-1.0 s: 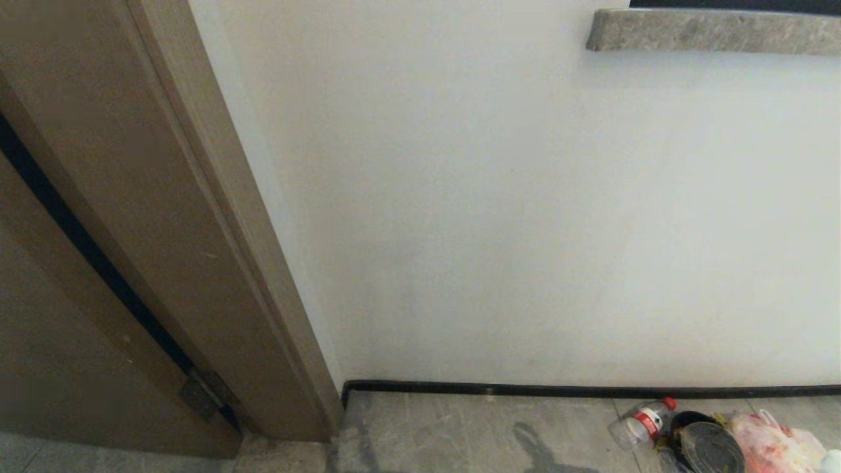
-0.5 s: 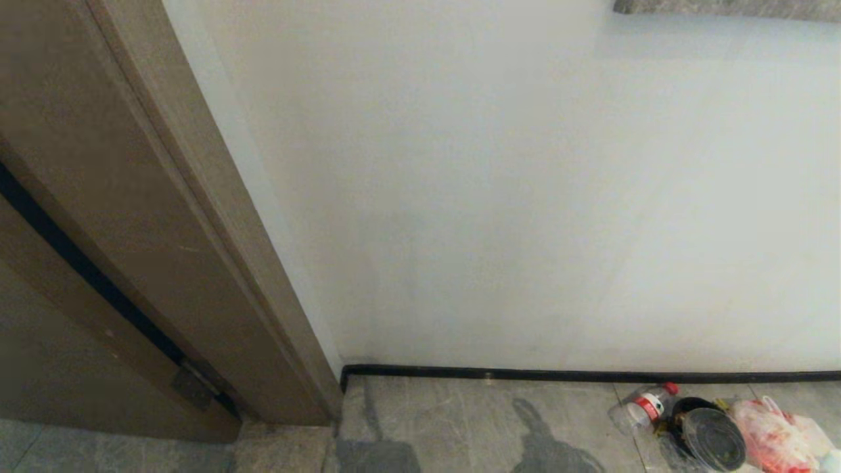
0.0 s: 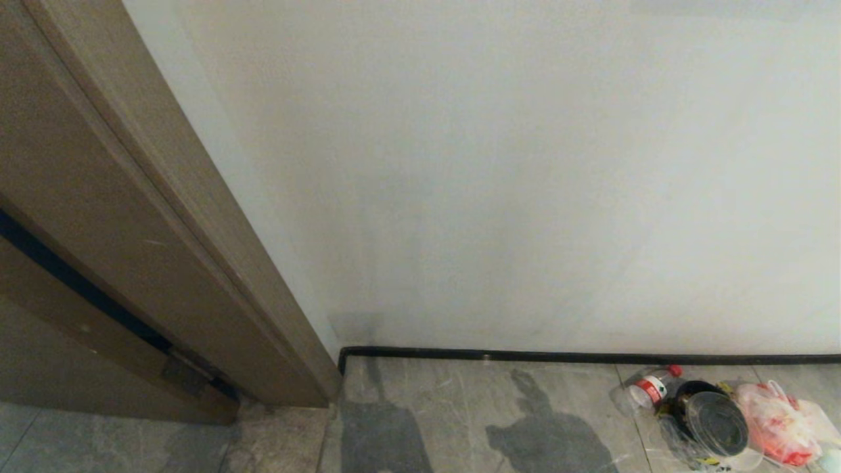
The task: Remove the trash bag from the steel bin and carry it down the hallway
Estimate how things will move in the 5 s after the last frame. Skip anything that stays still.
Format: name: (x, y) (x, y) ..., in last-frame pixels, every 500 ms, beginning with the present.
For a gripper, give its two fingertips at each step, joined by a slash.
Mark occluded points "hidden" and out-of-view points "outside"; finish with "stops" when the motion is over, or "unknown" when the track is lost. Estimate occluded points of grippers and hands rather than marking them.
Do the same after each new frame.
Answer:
white plastic bag with green print: hidden (675, 465) (716, 460) (740, 420) (639, 377) (634, 388) (631, 397) stops
robot's right gripper: outside outside outside (820, 337)/(822, 335) (688, 340)/(713, 304) (677, 356)/(719, 304) (838, 389)/outside outside outside stops

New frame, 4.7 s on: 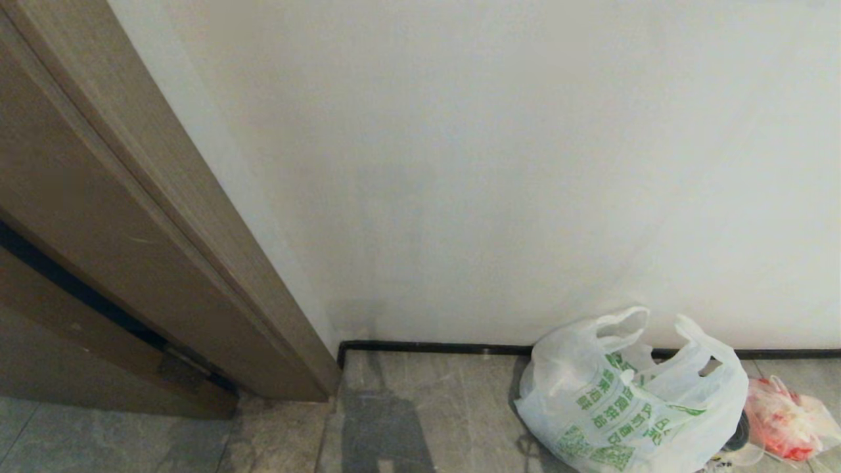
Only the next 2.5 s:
white plastic bag with green print: (632, 397) (632, 398) (623, 408) (618, 416) (615, 423) (615, 423)

